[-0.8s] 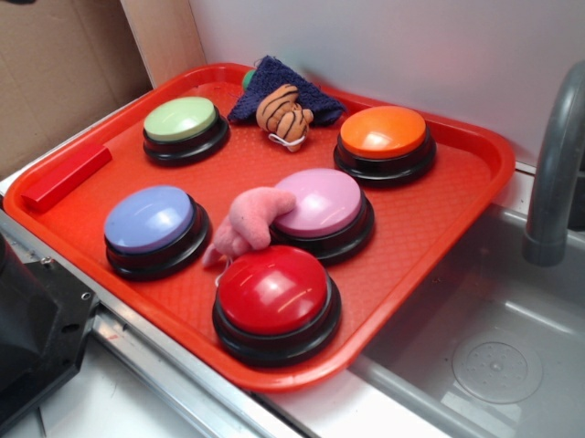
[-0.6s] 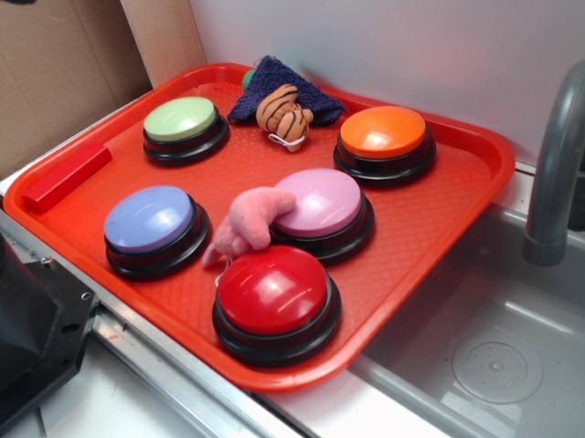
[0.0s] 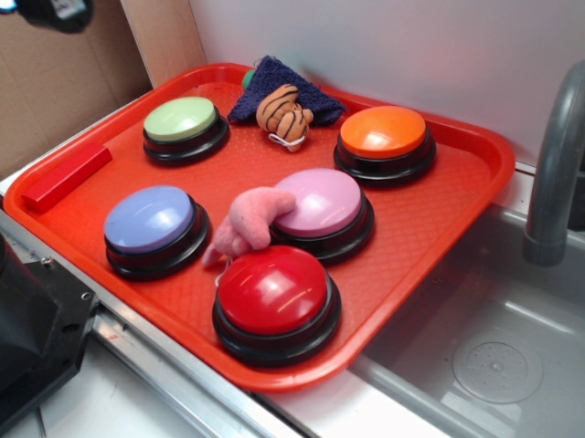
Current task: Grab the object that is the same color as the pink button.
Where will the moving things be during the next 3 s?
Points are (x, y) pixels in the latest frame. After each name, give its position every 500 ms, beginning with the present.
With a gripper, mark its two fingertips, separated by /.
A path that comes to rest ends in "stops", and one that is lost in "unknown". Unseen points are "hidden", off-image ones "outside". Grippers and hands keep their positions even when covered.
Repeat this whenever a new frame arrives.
pink plush toy: (247, 222) (247, 222) (247, 222) (247, 222) (235, 212) (206, 183) (159, 97)
robot's right gripper: (22, 13)/(77, 26) (120, 87)/(195, 99) (202, 163)/(282, 175) (231, 200)/(305, 215) (244, 217)/(297, 229) (215, 184)/(256, 188) (160, 83)/(197, 87)

